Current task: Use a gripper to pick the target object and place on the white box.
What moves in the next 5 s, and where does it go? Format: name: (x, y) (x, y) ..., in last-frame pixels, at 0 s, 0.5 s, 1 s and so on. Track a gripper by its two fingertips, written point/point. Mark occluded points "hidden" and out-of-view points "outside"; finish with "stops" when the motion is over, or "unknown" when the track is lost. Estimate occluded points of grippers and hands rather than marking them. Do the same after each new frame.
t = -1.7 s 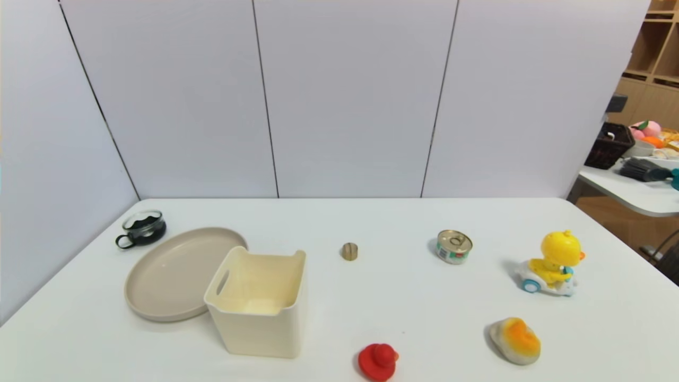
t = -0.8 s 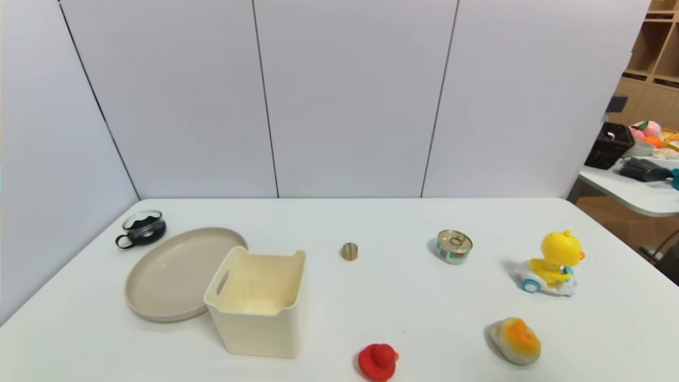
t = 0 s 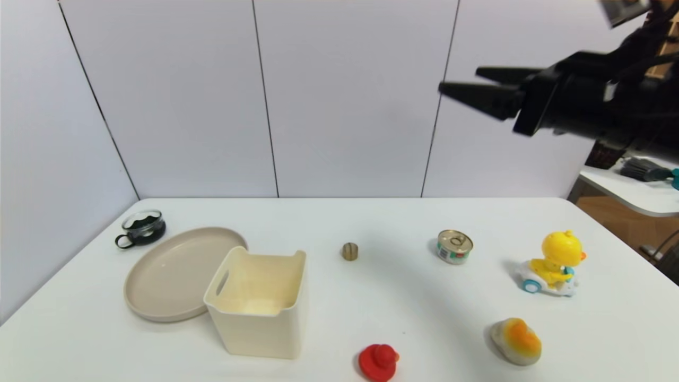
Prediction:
robot's right gripper: (447, 86)/(485, 71) (387, 209)/(411, 185) (372, 248)/(387, 218) (349, 272)/(363, 236) (347, 267)/(363, 233) (343, 261)/(363, 231) (340, 264)/(360, 236) (340, 266)/(360, 239) (338, 265)/(358, 237) (336, 261)/(352, 239) (342, 255)/(348, 247)

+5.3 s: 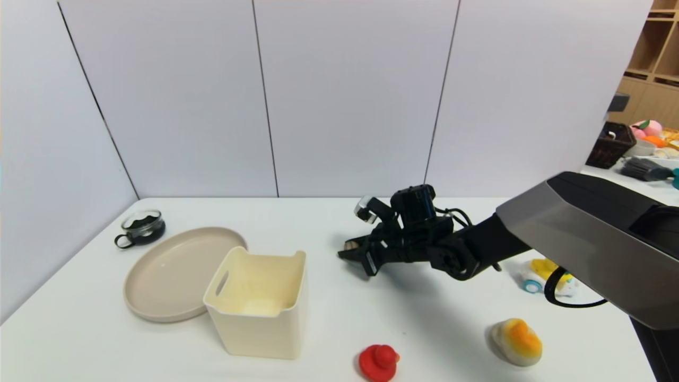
small striped brown ball: (351, 249) (347, 184) (330, 144) (294, 191) (260, 265) (257, 269) (255, 272) hidden hidden hidden hidden
robot's right gripper: (343, 253)/(349, 246) (336, 188)/(343, 180) (315, 148)/(320, 139) (274, 195)/(278, 182) (244, 275)/(248, 254) (241, 289)/(246, 270) (241, 281)/(247, 264) (244, 282)/(259, 243) (261, 215)/(289, 175) (392, 128)/(429, 114) (586, 157)/(631, 138)

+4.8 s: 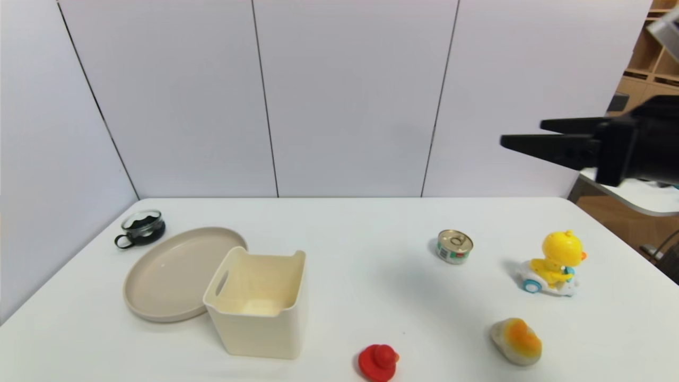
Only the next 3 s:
robot's right gripper: (505, 139)/(546, 123) outside outside stops

